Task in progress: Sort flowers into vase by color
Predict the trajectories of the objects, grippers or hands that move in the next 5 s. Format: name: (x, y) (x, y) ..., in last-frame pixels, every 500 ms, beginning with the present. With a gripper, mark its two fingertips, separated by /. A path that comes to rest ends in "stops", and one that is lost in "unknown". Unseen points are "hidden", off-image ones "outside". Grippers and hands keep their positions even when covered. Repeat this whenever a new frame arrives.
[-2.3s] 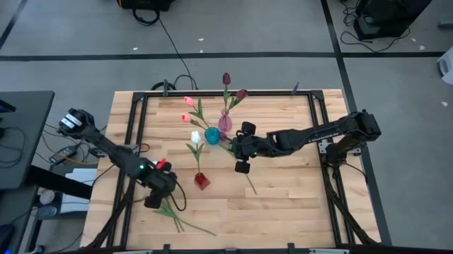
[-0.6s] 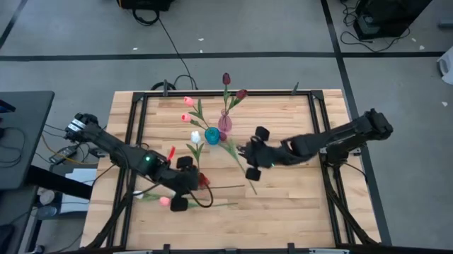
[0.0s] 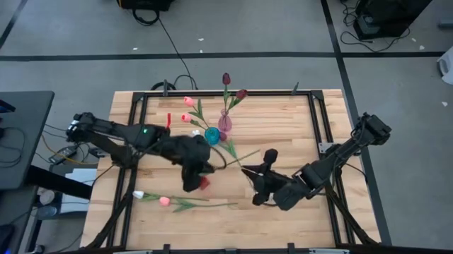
white tulip: (222, 167) (233, 150) (235, 150) (233, 153) (229, 159) (217, 169) (203, 181) (199, 186) (194, 178) (202, 177) (201, 186)
robot's left gripper: (213, 169)/(213, 170) (224, 155)/(224, 156) (227, 157)/(227, 158) (226, 157)/(226, 160) (220, 144)/(219, 153) (197, 142)/(195, 153) (186, 153)/(184, 163) (185, 167)/(183, 175) (184, 168)/(182, 177) (176, 180)/(174, 187) (169, 194)/(167, 201)
robot's right gripper: (242, 170)/(243, 167) (236, 163)/(237, 158) (229, 155)/(229, 154) (228, 153)/(228, 153) (228, 158)/(228, 158) (222, 162)/(222, 162) (204, 182)/(204, 182) (198, 179)/(198, 179) (195, 173)/(195, 173) (206, 181)/(206, 176) (230, 176)/(230, 172)

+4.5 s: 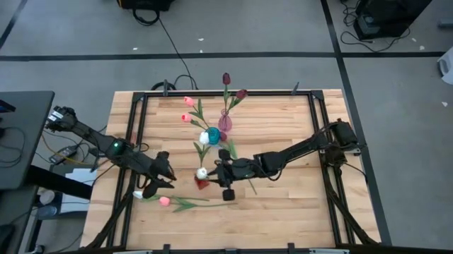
white tulip: (202, 177) (201, 186) stops
pink tulip: (197, 204) (197, 204) (197, 204) (197, 204) (193, 212) (195, 187) (210, 118) (221, 123) (224, 126) (226, 131) (225, 132)
robot's left gripper: (176, 180)/(174, 187) (169, 194)/(167, 201) (174, 201)/(173, 208) (176, 200)/(175, 205) (175, 207)/(174, 209) (180, 183)/(179, 185) (192, 127)/(193, 128) (200, 134)/(200, 135) (199, 137)/(200, 138) (198, 138)/(198, 139) (199, 134)/(200, 139)
robot's right gripper: (206, 181)/(206, 176) (230, 176)/(230, 172) (231, 175)/(231, 171) (231, 175)/(231, 170) (233, 177)/(234, 173) (235, 169)/(235, 165) (235, 152)/(236, 147) (221, 142)/(221, 141) (222, 131)/(222, 130) (223, 125)/(223, 124) (223, 125)/(223, 125)

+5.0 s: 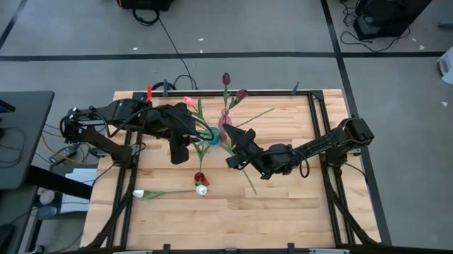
pink tulip: (225, 132) (221, 136) (213, 144) (215, 130) (211, 126) (203, 124) (198, 129) (198, 141) stops
robot's left gripper: (199, 134)/(200, 139) (193, 123)/(192, 136) (182, 128)/(182, 141) (189, 141)/(188, 152) (189, 148)/(189, 159) (189, 153)/(189, 163) (188, 163)/(187, 172) (184, 174)/(184, 182) (185, 171)/(185, 179) stops
robot's right gripper: (223, 125)/(223, 125) (222, 133)/(222, 133) (215, 142)/(215, 141) (216, 130)/(216, 130) (216, 128)/(217, 128) (200, 122)/(200, 122) (199, 124)/(200, 123) (206, 138)/(208, 134) (227, 160)/(229, 157) (234, 164)/(237, 161) (235, 161)/(237, 159)

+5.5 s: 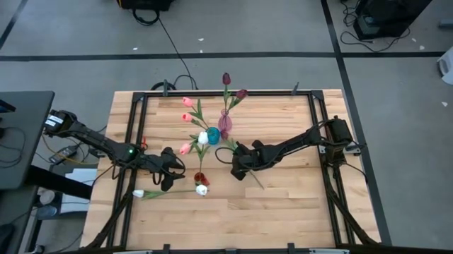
dark purple tulip: (241, 159) (243, 159) (243, 159) (247, 153) (236, 135) (220, 117) (208, 108) (213, 105) (220, 111) stops
robot's right gripper: (241, 160)/(242, 158) (242, 162)/(244, 158) (243, 163)/(244, 160) (252, 157)/(252, 157) (235, 137)/(235, 137) (215, 113)/(215, 113) (207, 104)/(207, 104) (214, 99)/(214, 99) (219, 106)/(223, 103) (224, 107)/(227, 105) (220, 113)/(223, 110)

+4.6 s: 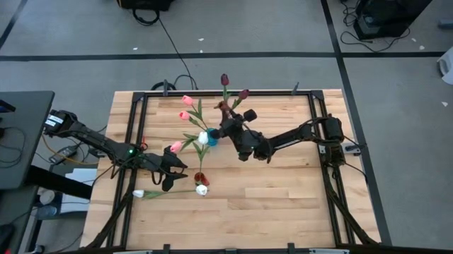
white tulip: (169, 193) (169, 193) (169, 193) (169, 193) (169, 193) (169, 191) (172, 204) (183, 191) (199, 158) (214, 125) (215, 125)
robot's left gripper: (187, 167)/(188, 176) (186, 170)/(186, 178) (185, 173)/(185, 181) (173, 189)/(172, 196) (166, 187)/(166, 196) (165, 190)/(165, 190) (166, 200)/(166, 200) (176, 209)/(176, 210) (183, 160)/(183, 160) (205, 127)/(205, 127) (213, 129)/(213, 129)
robot's right gripper: (222, 108)/(226, 105) (221, 112)/(225, 109) (226, 121)/(230, 117) (237, 150)/(240, 145) (243, 150)/(247, 145) (242, 150)/(246, 145) (242, 151)/(246, 146) (237, 159)/(240, 153) (237, 152)/(240, 146) (232, 147)/(234, 139) (219, 136)/(219, 135)

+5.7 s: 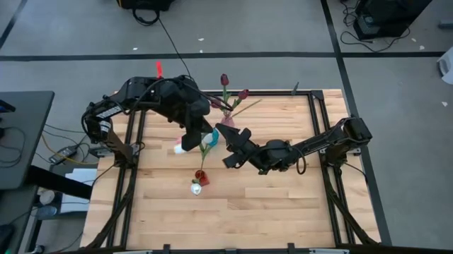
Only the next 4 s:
white tulip: (217, 126) (220, 130) (223, 135) (222, 148) (220, 160) (216, 168) (208, 169) (200, 170) (193, 173)
robot's left gripper: (212, 129)/(212, 130) (205, 111)/(205, 122) (180, 117)/(181, 128) (175, 136)/(176, 146) (173, 148)/(172, 158) (178, 161)/(177, 170) (181, 165)/(180, 174) (181, 167)/(180, 175) (182, 168)/(181, 177)
robot's right gripper: (216, 124)/(216, 124) (216, 130)/(216, 130) (227, 130)/(227, 130) (219, 167)/(219, 167) (217, 169)/(217, 169) (216, 170)/(216, 170) (205, 171)/(205, 171) (199, 170)/(199, 170) (194, 172)/(194, 171)

